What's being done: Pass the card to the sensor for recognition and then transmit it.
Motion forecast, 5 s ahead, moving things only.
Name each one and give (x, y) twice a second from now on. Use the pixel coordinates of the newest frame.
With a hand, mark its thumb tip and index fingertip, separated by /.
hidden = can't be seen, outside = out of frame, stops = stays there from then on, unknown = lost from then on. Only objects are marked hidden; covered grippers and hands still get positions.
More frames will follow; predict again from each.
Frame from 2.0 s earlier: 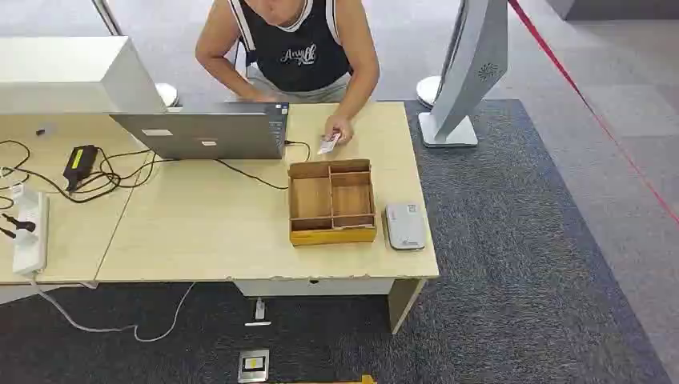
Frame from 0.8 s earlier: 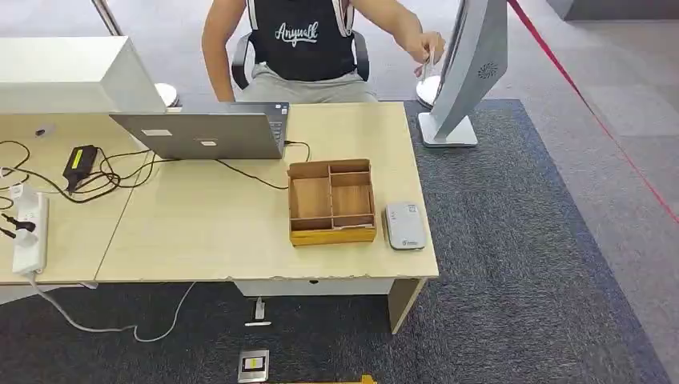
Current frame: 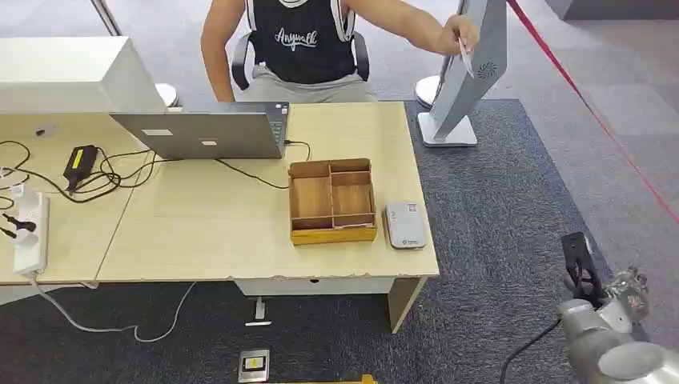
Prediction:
white ID card: (466, 58) (484, 97) (472, 82) (433, 112) (395, 143) (412, 134) (402, 148) (418, 161) (420, 179) (422, 198) (423, 213)
human hand on the left: (457, 49)/(469, 49) (468, 81)/(485, 84) (454, 74)/(470, 70) (418, 100)/(431, 100) (382, 125)/(392, 129) (386, 123)/(394, 134) (355, 129)/(366, 135) (360, 143)/(367, 150) (361, 145)/(368, 150) stops
right robot hand: (608, 286)/(632, 268) (657, 255)/(677, 249) (539, 147)/(558, 103) (474, 135)/(489, 97) (408, 123)/(419, 91) (402, 130)/(425, 98) (393, 143)/(413, 100) (410, 156)/(434, 114) (412, 174)/(435, 136) (415, 193)/(437, 158) (416, 210)/(437, 178)

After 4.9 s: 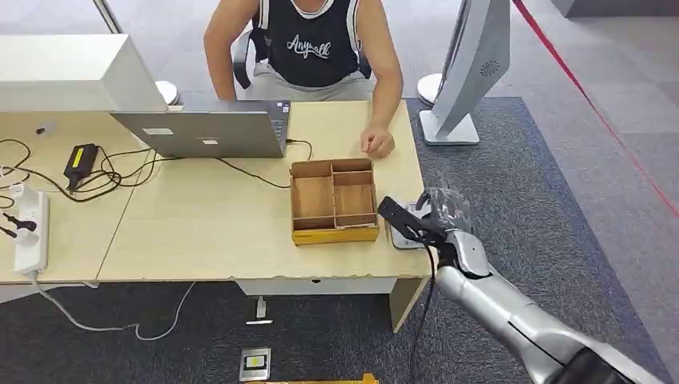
white ID card: (423, 212) (421, 218) (418, 222) (417, 220) (412, 211) (398, 190) (385, 169) (371, 160) (362, 161) stops
human hand on the left: (364, 147)/(370, 152) (364, 147)/(370, 152) (364, 148)/(370, 152) (364, 148)/(370, 153) (364, 148)/(370, 153) (364, 148)/(371, 152) (364, 148)/(371, 152) (352, 138)/(366, 143) (344, 137)/(361, 142) (352, 150)/(363, 153) (362, 142)/(373, 145)
right robot hand: (417, 208)/(438, 176) (414, 217)/(435, 187) (412, 223)/(433, 195) (410, 222)/(432, 195) (404, 211)/(424, 182) (391, 188)/(408, 152) (378, 164)/(393, 122) (363, 155)/(376, 109) (355, 156)/(366, 109) (356, 157)/(367, 110) (363, 151)/(371, 107)

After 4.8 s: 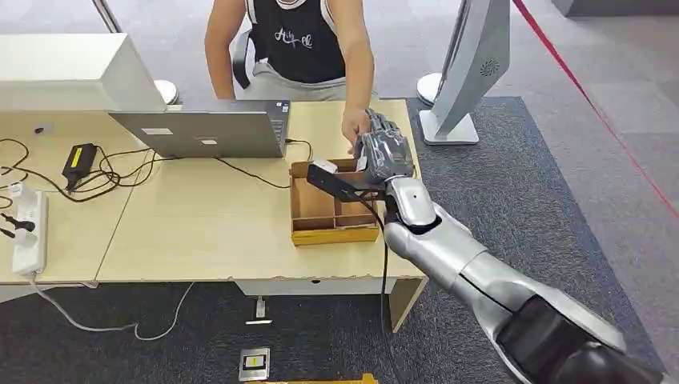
white ID card: (363, 161) hidden hidden (384, 132) stops
human hand on the left: (354, 150)/(365, 152) (373, 130)/(384, 136) (388, 114)/(400, 124) (387, 121)/(400, 133) (389, 127)/(407, 145) (390, 129)/(409, 149) stops
right robot hand: (358, 156)/(368, 109) (371, 142)/(375, 104) (382, 132)/(381, 100) (385, 130)/(382, 95) (390, 158)/(381, 121) (390, 172)/(377, 132) (355, 203)/(335, 169) (328, 230)/(305, 204) (324, 237)/(301, 214) (339, 221)/(327, 191) (351, 214)/(342, 183)

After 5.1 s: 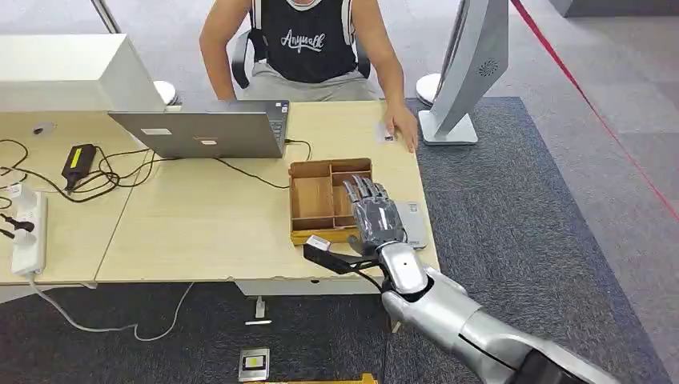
thin white card: (355, 225) (355, 225) (355, 225) (355, 225) (357, 225) (360, 225) (360, 220) (363, 198) (367, 175) hidden (367, 93)
human hand on the left: (392, 132)/(411, 151) (392, 132)/(411, 151) (392, 132)/(411, 151) (392, 132)/(411, 151) (392, 132)/(411, 151) (392, 132)/(411, 151) (392, 132)/(411, 151) (392, 132)/(410, 150) (381, 108)/(398, 124) (364, 73)/(379, 86) (362, 76)/(376, 88)
right robot hand: (353, 213)/(345, 182) (351, 217)/(342, 189) (350, 215)/(346, 189) (348, 212)/(350, 189) (348, 217)/(354, 189) (349, 227)/(358, 189) (349, 221)/(358, 183) (351, 194)/(361, 151) (354, 165)/(362, 111) (355, 148)/(363, 92) (357, 114)/(366, 59)

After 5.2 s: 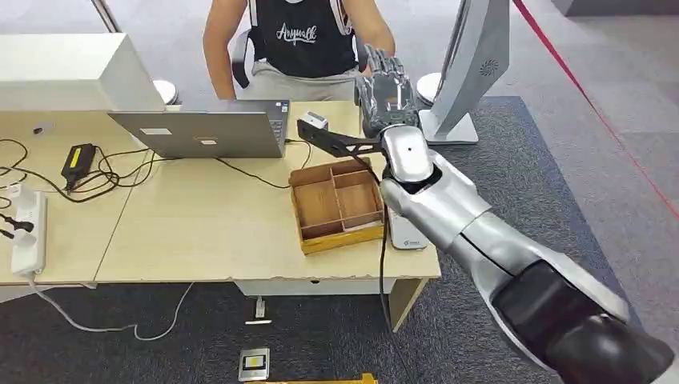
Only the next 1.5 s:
human hand on the left: (362, 77)/(375, 88) (361, 88)/(373, 97) (359, 99)/(371, 105) (359, 108)/(370, 112)
right robot hand: (358, 100)/(367, 46) (360, 100)/(370, 52) (363, 101)/(372, 59) (365, 102)/(375, 65)

